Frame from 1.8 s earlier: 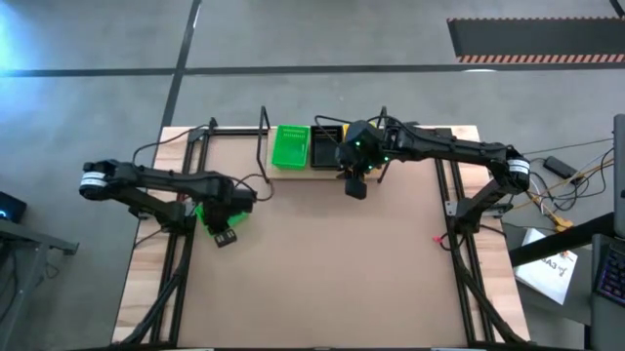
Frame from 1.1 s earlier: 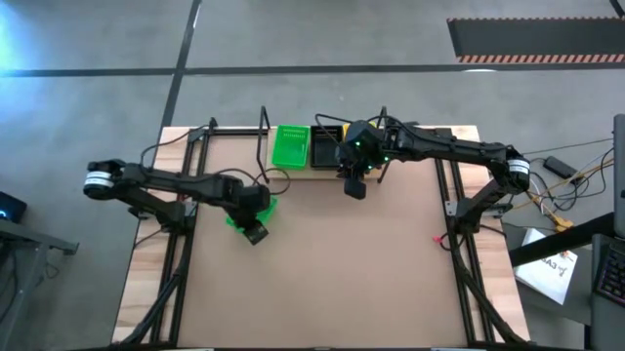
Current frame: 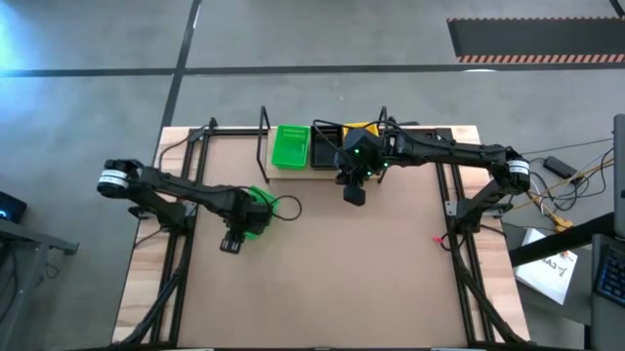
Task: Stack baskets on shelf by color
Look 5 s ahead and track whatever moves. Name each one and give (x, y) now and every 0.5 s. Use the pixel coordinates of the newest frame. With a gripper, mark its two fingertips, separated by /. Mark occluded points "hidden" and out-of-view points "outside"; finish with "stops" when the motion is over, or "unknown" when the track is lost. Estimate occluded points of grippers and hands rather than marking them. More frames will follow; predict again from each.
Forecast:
green plastic basket: (256, 213) (258, 211) (272, 184) (286, 158) (293, 143) (291, 146) stops
robot's left gripper: (246, 227)/(243, 237) (255, 232)/(255, 232) (295, 205)/(295, 205) (293, 155)/(293, 155) (289, 157)/(289, 157) (290, 158)/(289, 161) (296, 160)/(295, 170) (299, 163)/(297, 173) (305, 157)/(304, 165) (296, 156)/(296, 164) (291, 150)/(292, 152)
robot's right gripper: (336, 182)/(336, 179) (343, 186)/(344, 183) (364, 174)/(365, 171) (366, 174)/(367, 171) (360, 181)/(361, 177) (360, 180)/(361, 176) (359, 180)/(360, 176) (358, 180)/(359, 177) (358, 180)/(359, 177) (358, 176)/(359, 173) (359, 150)/(359, 149)

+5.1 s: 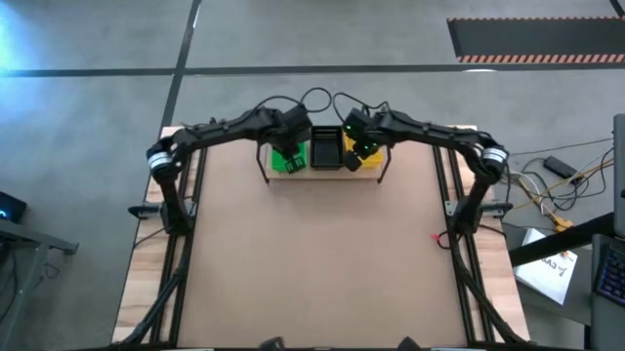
robot's left gripper: (294, 149)/(294, 150) (307, 145)/(307, 145) (300, 140)/(300, 140) (297, 143)/(297, 143) (308, 139)/(308, 139) (299, 121)/(299, 121) (293, 130)/(293, 130) (289, 124)/(289, 124) (277, 131)/(277, 131) (283, 136)/(283, 136) (292, 137)/(292, 137)
robot's right gripper: (359, 150)/(359, 149) (350, 146)/(350, 146) (345, 135)/(345, 135) (336, 132)/(336, 132) (335, 141)/(335, 141) (346, 140)/(346, 140) (348, 151)/(348, 151) (347, 139)/(347, 139) (356, 167)/(356, 167) (382, 205)/(382, 205) (399, 204)/(399, 204)

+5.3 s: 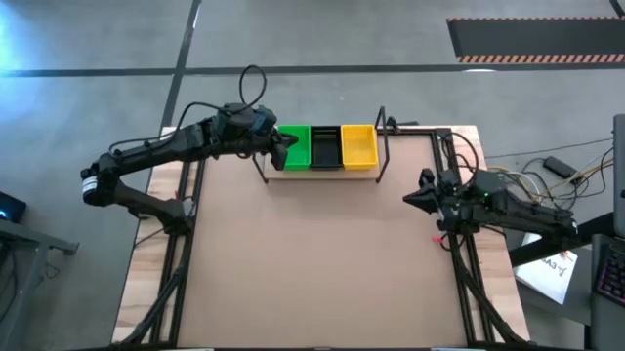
robot's left gripper: (296, 137)/(296, 137) (296, 135)/(296, 135) (296, 134)/(296, 134) (286, 140)/(286, 140) (265, 160)/(265, 160) (262, 192)/(262, 192) (250, 202)/(250, 202) (249, 207)/(249, 207) (250, 208)/(250, 208) stops
robot's right gripper: (399, 201)/(399, 201) (393, 208)/(393, 208) (390, 204)/(390, 204) (390, 204)/(390, 204) (390, 204)/(390, 204) (390, 204)/(390, 204) (390, 204)/(390, 204) (390, 204)/(390, 204) (390, 204)/(390, 204) (390, 204)/(390, 204) (391, 213)/(391, 213)

